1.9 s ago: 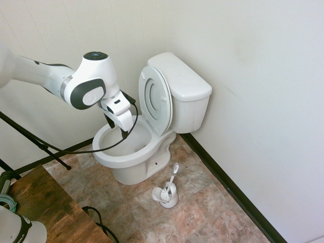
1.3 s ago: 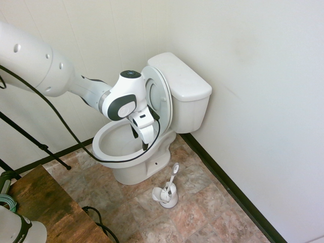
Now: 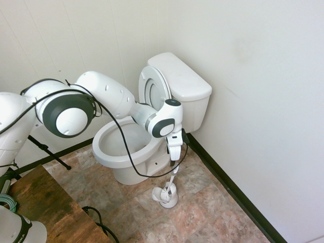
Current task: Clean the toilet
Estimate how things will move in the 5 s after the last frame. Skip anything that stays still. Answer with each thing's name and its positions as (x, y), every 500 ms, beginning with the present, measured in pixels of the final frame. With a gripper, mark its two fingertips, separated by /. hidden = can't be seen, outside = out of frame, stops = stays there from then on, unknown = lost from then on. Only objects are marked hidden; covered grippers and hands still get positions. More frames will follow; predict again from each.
white toilet brush: (170, 183) (170, 183) (170, 183) (170, 183) (170, 183) (170, 183) (170, 183) (169, 183) (167, 182) (164, 178) (164, 168)
robot gripper: (169, 153)/(172, 166) (172, 158)/(176, 171) (172, 164)/(175, 176) (172, 165)/(175, 176) (173, 165)/(175, 174) (174, 166)/(175, 172) (175, 168)/(176, 171) (173, 168)/(174, 171) (169, 167)/(171, 171) (164, 161)/(166, 164) (162, 146)/(163, 149)

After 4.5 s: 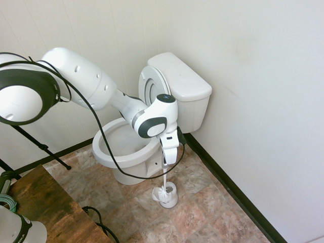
white toilet brush: (165, 179) (164, 169) (155, 151) (144, 131) (126, 115) (124, 113) (128, 119) (131, 125) (131, 124) (126, 126) (121, 134)
robot gripper: (165, 161)/(166, 165) (162, 147)/(164, 150) (151, 128)/(153, 132) (138, 109)/(140, 112) (119, 95)/(121, 98) (117, 94)/(118, 97) (120, 102)/(122, 105) (123, 108)/(125, 111) (122, 107)/(124, 110) (116, 109)/(117, 112) (112, 116)/(114, 119)

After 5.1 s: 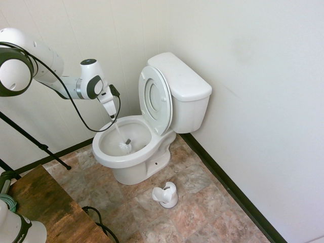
white toilet brush: (120, 135) (138, 138) (141, 133) (136, 128) (137, 123) (141, 117) (150, 124) (161, 142) (163, 153) (159, 163) (152, 175)
robot gripper: (112, 117)/(113, 120) (131, 121)/(132, 124) (137, 115)/(139, 118) (131, 110)/(132, 113) (132, 103)/(133, 106) (135, 96)/(136, 99) (143, 101)/(145, 105) (155, 119)/(157, 123) (157, 132)/(159, 135) (152, 143)/(154, 146) (147, 154)/(148, 158)

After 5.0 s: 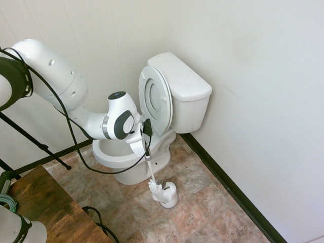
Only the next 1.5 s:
white toilet brush: (152, 175) (158, 179) (162, 183) (165, 183)
robot gripper: (147, 154)/(148, 158) (154, 161)/(155, 164) (160, 166)/(161, 170) (164, 167)/(166, 171)

